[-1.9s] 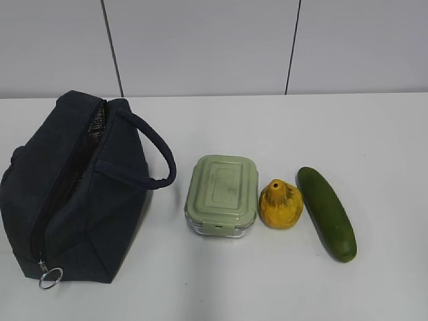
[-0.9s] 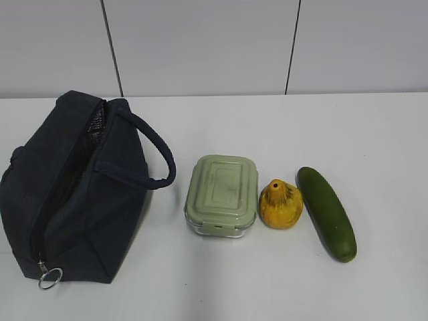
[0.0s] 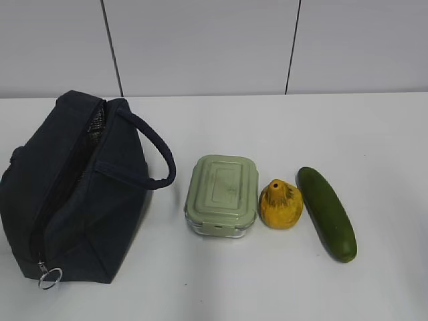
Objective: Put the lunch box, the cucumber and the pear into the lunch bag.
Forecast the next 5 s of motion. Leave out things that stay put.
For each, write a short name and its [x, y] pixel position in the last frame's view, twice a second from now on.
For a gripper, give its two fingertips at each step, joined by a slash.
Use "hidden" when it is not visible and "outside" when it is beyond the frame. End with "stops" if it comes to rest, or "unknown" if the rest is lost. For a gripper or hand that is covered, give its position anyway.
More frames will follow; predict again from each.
green cucumber: [328, 213] [328, 213] [328, 213] [328, 213] [329, 214] [330, 214] [332, 212] [335, 180] [171, 104] [86, 77] [85, 110]
robot's left gripper: outside outside/[24, 188] [13, 184]/[38, 188] [42, 189]/[42, 189] stops
robot's right gripper: outside outside [403, 197]/outside [375, 194]/[400, 190] [321, 177]/[355, 175] [302, 183]/[334, 177] [306, 211]/[333, 206] [309, 162]/[329, 159] [111, 58]/[136, 61] [48, 49]/[73, 53] [67, 110]/[89, 104]

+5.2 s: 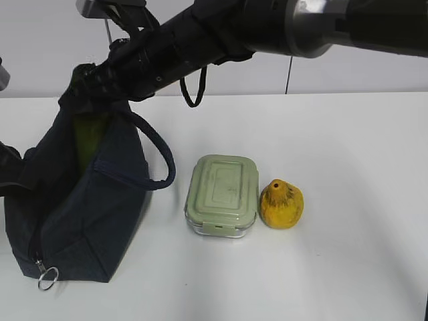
yellow pear: [281, 205] [281, 205] [281, 205] [281, 205] [282, 204] [277, 176] [159, 117] [74, 126] [96, 183] hidden hidden
robot's right gripper: [58, 112]/[93, 101] [167, 101]/[197, 86] [252, 156]/[283, 145] [262, 191]/[289, 173] [259, 198]/[281, 184] [272, 183]/[280, 177] [127, 61]/[137, 59] [75, 131]/[84, 126] [85, 156]/[110, 142] [216, 166]/[237, 160] [246, 181]/[268, 192]

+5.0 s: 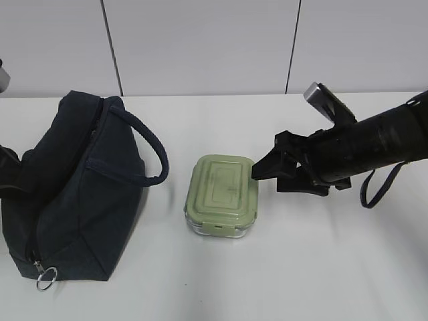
dark blue lunch bag: [78, 189] [78, 189] [78, 189] [77, 189] [77, 189] [77, 198] [78, 209] [80, 215] [77, 213] [76, 208] [76, 202]
yellow pear: hidden hidden hidden hidden hidden hidden [90, 204] [97, 209] [93, 201] hidden hidden
lunch box with green lid: [221, 195] [221, 195] [219, 168] [214, 120] [162, 72] [104, 90] [99, 127] [125, 147] [114, 129] [101, 115] [89, 105]
robot's right gripper: [246, 181]/[268, 192] [231, 198]/[252, 215] [225, 203]/[236, 214] [240, 171]/[251, 179] [172, 78]/[187, 83] [89, 95]/[109, 96] [120, 149]/[137, 143] [143, 156]/[158, 145] [128, 127]/[143, 117] [114, 111]/[131, 104] [64, 77]/[86, 76]

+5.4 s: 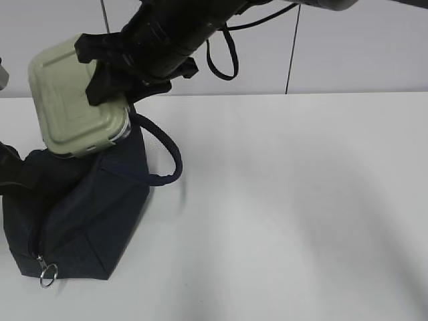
dark blue lunch bag: [77, 198] [80, 198] [83, 199] [86, 190] [86, 174] [85, 174] [81, 174] [79, 177] [80, 177] stops
lunch box with green lid: [80, 96] [90, 126] [100, 156] [105, 165] [114, 167] [110, 168] [102, 154] [103, 166] [110, 168] [111, 168] [114, 167]
robot's left gripper: [38, 187]/[38, 187] [39, 186]/[39, 186] [43, 175]/[43, 175] [45, 163]/[45, 163] [35, 153]/[35, 153] [37, 163]/[37, 163] [32, 161]/[32, 161] stops
robot's right gripper: [91, 101]/[113, 103] [125, 128]/[148, 131] [104, 158]/[130, 161] [106, 159]/[132, 163] [115, 163]/[140, 165] [109, 157]/[134, 161] [100, 153]/[123, 157] [60, 98]/[101, 105] [110, 118]/[144, 118] [127, 147]/[159, 146] [150, 169]/[151, 169]

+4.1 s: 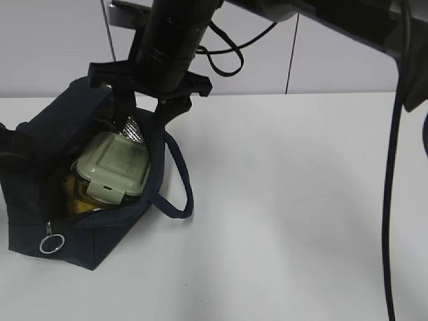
dark blue lunch bag: [80, 177] [80, 177] [93, 174] [135, 166] [177, 158] [192, 165] [198, 176] [198, 178] [198, 181] stops
lunch box with green lid: [112, 169] [111, 168] [123, 165] [159, 158] [195, 150] [211, 155] [219, 164] [217, 165] stops
robot's left gripper: [31, 162]/[31, 162] [30, 163]/[30, 163] [30, 163]/[30, 163] [70, 149]/[70, 149] [108, 122]/[108, 122] [137, 133]/[141, 134] [119, 120]/[139, 124] [79, 115]/[101, 118] [25, 124]/[48, 129] [23, 134]/[44, 140] [25, 136]/[43, 142]
robot's right gripper: [115, 135]/[148, 135] [131, 157]/[163, 156] [164, 162]/[164, 162] [183, 106]/[183, 106] [240, 93]/[240, 93] [269, 149]/[273, 148] [261, 115]/[292, 106] [266, 121]/[298, 110] [223, 286]/[243, 248] outside/[217, 303] [195, 317]/[208, 295]

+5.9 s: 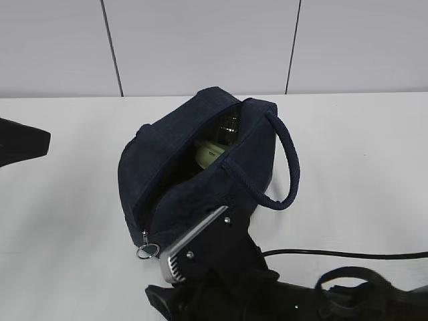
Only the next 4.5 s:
robot's right gripper: [147, 305]/[165, 286] [137, 291]/[160, 273] [124, 271]/[154, 250] [124, 283]/[153, 263] [125, 279]/[151, 261] [127, 274]/[148, 259] [146, 265]/[156, 259] [152, 263]/[154, 262] [144, 267]/[153, 260] [143, 264]/[152, 257]

